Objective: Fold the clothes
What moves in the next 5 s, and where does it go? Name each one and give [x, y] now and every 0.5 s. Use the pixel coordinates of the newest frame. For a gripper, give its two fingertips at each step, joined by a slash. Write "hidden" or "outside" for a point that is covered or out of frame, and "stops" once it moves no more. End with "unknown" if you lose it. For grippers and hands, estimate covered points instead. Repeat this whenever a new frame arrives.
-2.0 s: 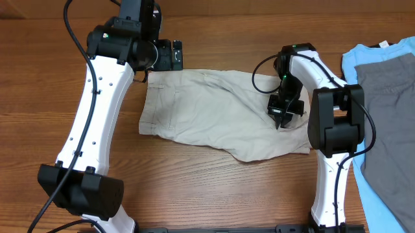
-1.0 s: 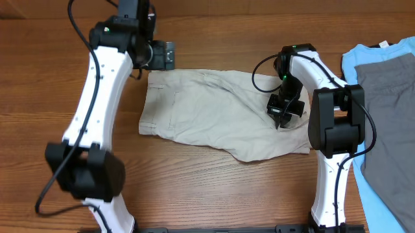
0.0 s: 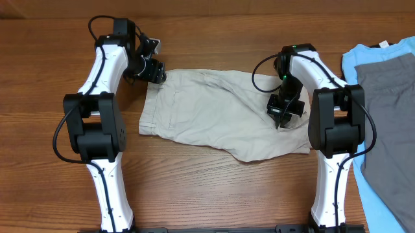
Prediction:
robot's left gripper: [148, 75]/[165, 78] [158, 77]/[160, 77] [161, 84]/[161, 84] [179, 97]/[179, 97] [181, 99]/[184, 100] [190, 112]/[190, 112] [196, 115]/[200, 117] [195, 114]/[201, 116] [195, 113]/[201, 115] [188, 113]/[196, 116] [189, 110]/[189, 110]

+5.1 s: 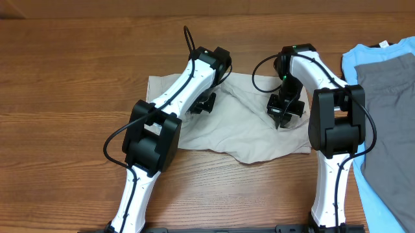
beige shorts: [231, 115] [230, 110] [231, 110] [231, 112] [227, 107] [219, 92] [212, 72] [208, 68] [210, 78] [213, 90] [215, 101]
robot's left gripper: [188, 111]/[189, 111] [178, 96]/[178, 96] [169, 103]/[170, 103] [170, 125]/[171, 125] [174, 141]/[175, 141] [172, 122]/[172, 122] [157, 89]/[157, 89] [145, 75]/[145, 75] [133, 95]/[133, 95] [136, 128]/[136, 128] [148, 153]/[148, 153]
robot's right gripper: [279, 128]/[279, 128] [280, 119]/[280, 119] [279, 116]/[279, 116] [282, 129]/[282, 129] [276, 147]/[276, 147] [267, 122]/[267, 122] [260, 95]/[260, 95] [267, 90]/[267, 90] [292, 102]/[292, 102] [298, 129]/[298, 129] [304, 145]/[304, 145]

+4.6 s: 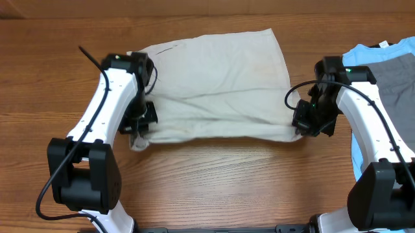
beige shorts: [214, 93] [215, 103] [215, 106] [214, 109] stops
robot's left gripper: [138, 138]/[139, 138] [150, 155]/[151, 155] [150, 154]/[156, 153] [157, 138]/[166, 138] [169, 125]/[170, 125] [174, 159]/[174, 159] [187, 171]/[187, 171] [193, 164]/[193, 164] [181, 157]/[181, 157] [179, 173]/[179, 173] [185, 177]/[185, 177]
robot's right gripper: [299, 134]/[299, 134] [302, 147]/[307, 149] [303, 134]/[321, 141] [302, 131]/[309, 134] [295, 147]/[296, 147] [296, 158]/[296, 158] [303, 157]/[303, 157] [289, 147]/[289, 147] [288, 159]/[288, 159] [297, 161]/[297, 161] [305, 159]/[305, 159]

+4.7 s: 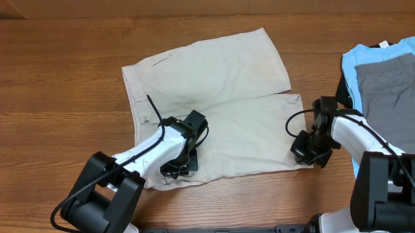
beige shorts: [213, 109] [218, 112] [222, 114] [225, 116] [225, 116] [225, 116] [225, 116] [225, 116] [222, 115] [213, 108] [210, 105]
robot's left gripper: [179, 174]/[180, 174] [192, 180]/[192, 180] [201, 152]/[201, 152] [180, 182]/[180, 182] [175, 197]/[175, 197] [184, 159]/[184, 159] [143, 114]/[143, 114] [150, 114]/[150, 114] [153, 120]/[153, 120] [144, 103]/[144, 103] [133, 84]/[133, 84]
robot's right gripper: [298, 160]/[298, 160] [312, 158]/[313, 158] [315, 141]/[319, 144] [302, 148]/[302, 148] [298, 156]/[298, 156] [302, 120]/[308, 125] [296, 103]/[317, 122] [297, 98]/[318, 116] stops

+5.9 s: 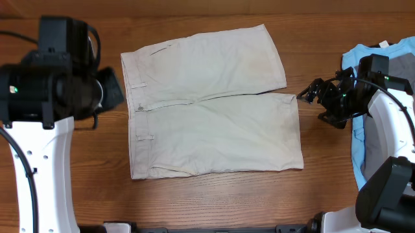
robot's left gripper: [112, 102]/[112, 102] [122, 134]/[136, 128] [120, 146]/[153, 131] stops
robot's right gripper: [298, 98]/[318, 116] [298, 98]/[318, 116] [298, 98]/[318, 116] [298, 97]/[318, 115] [296, 114]/[315, 132] [301, 127]/[322, 145] [296, 150]/[314, 165] [295, 144]/[315, 161] [308, 137]/[322, 149] [297, 150]/[309, 161] [293, 154]/[304, 165]

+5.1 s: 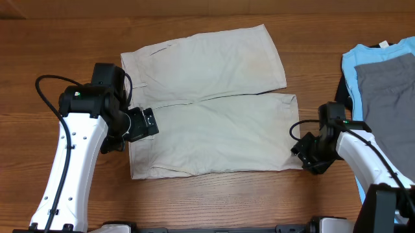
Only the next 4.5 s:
robot's left gripper: [121, 145]/[154, 131] [121, 145]/[154, 131] [121, 145]/[154, 131] [121, 145]/[154, 131] [121, 145]/[154, 131] [121, 145]/[154, 131] [121, 145]/[154, 131] [122, 143]/[154, 128] [127, 168]/[152, 156] [136, 180]/[155, 163]
robot's right gripper: [293, 155]/[303, 167] [290, 161]/[304, 176] [287, 159]/[301, 175] [289, 163]/[295, 171] [290, 165]/[294, 169] stops

